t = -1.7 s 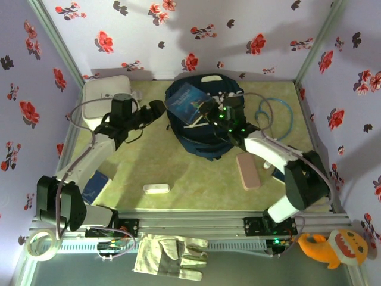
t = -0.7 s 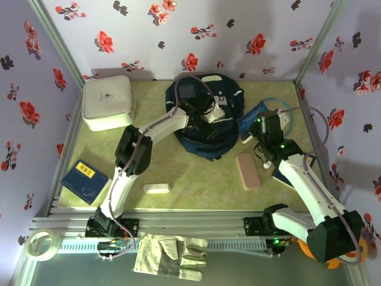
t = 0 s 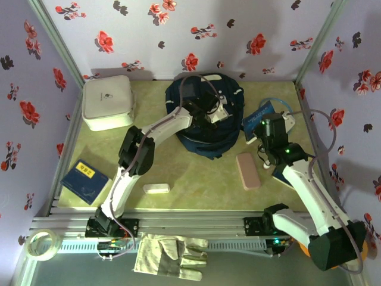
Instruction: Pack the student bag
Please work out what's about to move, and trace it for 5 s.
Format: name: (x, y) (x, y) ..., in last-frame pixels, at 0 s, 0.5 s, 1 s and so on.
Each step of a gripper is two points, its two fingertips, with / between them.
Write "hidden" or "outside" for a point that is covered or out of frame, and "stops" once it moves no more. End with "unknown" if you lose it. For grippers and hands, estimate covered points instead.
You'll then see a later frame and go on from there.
blue Little Prince book: (260, 121) (246, 119) (232, 117) (215, 110) (202, 106) (199, 107) hidden hidden hidden hidden hidden
navy backpack: (205, 115) (204, 114) (203, 113) (201, 113) (199, 112) (198, 114) (196, 115) stops
robot's left gripper: (210, 127)/(211, 127) (203, 97)/(204, 97) (203, 95)/(204, 95) (204, 94)/(204, 94) (199, 90)/(200, 90) (197, 90)/(198, 90) (188, 101)/(198, 102) (139, 125)/(157, 121) (93, 163)/(110, 148) (89, 174)/(102, 156) (99, 170)/(111, 154)
robot's right gripper: (264, 125)/(265, 127) (257, 123)/(259, 125) (239, 122)/(240, 123) (219, 114)/(219, 116) (207, 101)/(208, 105) (210, 103)/(213, 112) (241, 114)/(249, 129) (241, 112)/(255, 127) (223, 109)/(238, 123) (216, 110)/(232, 123) (214, 110)/(229, 123)

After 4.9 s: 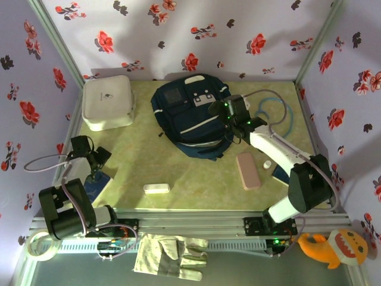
navy book with yellow label: (88, 181) (106, 171) (124, 161) (135, 155) (135, 155) (135, 155) (135, 155) (136, 153) (140, 149) (141, 146) (142, 139)
robot's left gripper: (94, 173)/(106, 156) (131, 156)/(144, 143) (130, 148)/(145, 135) (110, 163)/(122, 148) (118, 166)/(128, 154) (121, 166)/(128, 156) (123, 166)/(130, 157) (124, 165)/(131, 157) (128, 154)/(133, 147) (135, 154)/(138, 149) (134, 145)/(134, 143)
robot's right gripper: (215, 109)/(230, 122) (212, 110)/(227, 123) (201, 111)/(218, 121) (155, 137)/(169, 136) (149, 150)/(158, 148) (148, 152)/(156, 150) (149, 153)/(156, 151) (149, 153)/(156, 151) (151, 151)/(156, 150) (152, 151)/(157, 150) (157, 141)/(168, 141)

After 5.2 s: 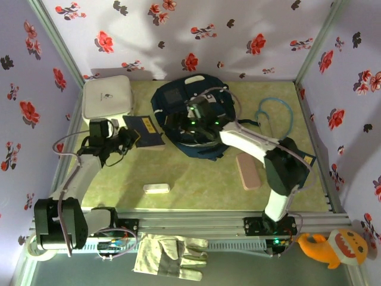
navy book with yellow label: (143, 132) (163, 103) (164, 97) (177, 100) (190, 103) (208, 107) (240, 112) (252, 117) (252, 121) (251, 122) (232, 120)
robot's left gripper: (139, 137)/(139, 136) (155, 110)/(156, 109) (159, 104)/(159, 103) (161, 103)/(161, 101) (160, 112)/(161, 103) (155, 123)/(171, 118) (190, 118)/(206, 127) (206, 124)/(214, 133) (207, 129)/(210, 133) (206, 115)/(207, 115) (199, 99)/(199, 99)
robot's right gripper: (167, 123)/(181, 128) (181, 112)/(188, 126) (174, 109)/(177, 124) (171, 104)/(173, 113) (174, 109)/(174, 110) (213, 112)/(214, 113) (246, 119)/(247, 121) (250, 126)/(252, 127) (250, 128)/(252, 129) (252, 129)/(253, 130) (234, 128)/(235, 129)

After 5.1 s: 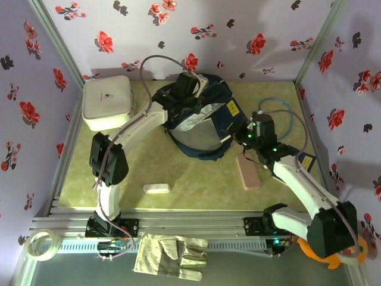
navy book with yellow label: (228, 119) (211, 114) (198, 109) (191, 107) (189, 106) hidden hidden hidden hidden hidden hidden
navy book with yellow label: (294, 168) (294, 168) (294, 168) (294, 168) (294, 168) (294, 168) (294, 168) (292, 167) (291, 166) (289, 165) (287, 163)
navy backpack: (195, 116) (195, 117) (194, 117) (192, 116) (185, 117) (177, 118) stops
robot's left gripper: (199, 99)/(199, 99) (198, 99)/(198, 99) (196, 100)/(196, 100) (194, 98)/(194, 98) (186, 99)/(186, 99) (165, 116)/(179, 121) (162, 112)/(182, 117) (163, 109)/(182, 115) stops
robot's right gripper: (230, 128)/(231, 129) (211, 124)/(212, 125) (201, 117)/(201, 118) (194, 111)/(196, 116) (202, 116)/(206, 125) (247, 126)/(260, 139) (289, 141)/(302, 158) (297, 159)/(309, 175) (295, 161)/(307, 177) (290, 159)/(301, 174) (290, 160)/(298, 171)

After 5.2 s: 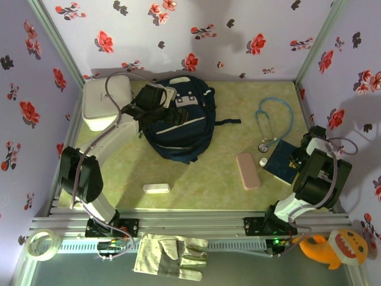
navy book with yellow label: (286, 162) (286, 162) (285, 160) (285, 157) (285, 157) (285, 157) (285, 157) (285, 157) (285, 157) (284, 156) (283, 154)
robot's left gripper: (164, 110)/(183, 114) (166, 109)/(185, 114) (173, 111)/(192, 116) (174, 110)/(192, 116) (174, 111)/(192, 116) (174, 110)/(192, 116) (174, 111)/(193, 115) (177, 113)/(196, 117) stops
robot's right gripper: (294, 163)/(299, 171) (293, 164)/(300, 174) (291, 163)/(296, 169) (294, 166)/(295, 167) (296, 164)/(296, 164) (298, 146)/(298, 146) (299, 117)/(299, 117) (289, 144)/(300, 155) (287, 160)/(297, 171) (285, 158)/(295, 168) (290, 161)/(291, 162)

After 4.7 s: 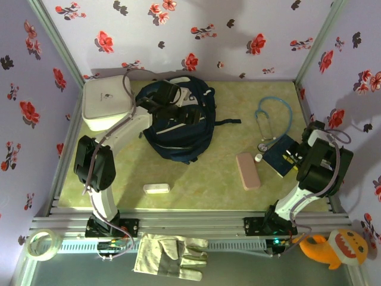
navy book with yellow label: (284, 155) (283, 153) (277, 137) (269, 118) (236, 108) (208, 109) (201, 112) (186, 105) (169, 97) (164, 92) (172, 96)
robot's left gripper: (179, 113)/(197, 117) (179, 113)/(197, 117) (178, 113)/(197, 117) (178, 113)/(197, 115) (180, 112)/(195, 108) (188, 115)/(199, 109) (194, 102)/(197, 100) (178, 101)/(179, 100) (157, 90)/(158, 89) (153, 88)/(154, 87) (150, 94)/(155, 85)
robot's right gripper: (286, 159)/(293, 166) (291, 161)/(292, 162) (294, 146)/(294, 146) (292, 119)/(292, 119) (244, 108)/(244, 108) (218, 109)/(218, 109) (216, 113)/(216, 113) (216, 113)/(225, 123) (194, 106)/(197, 121) (175, 94)/(174, 108) (180, 101)/(180, 102)

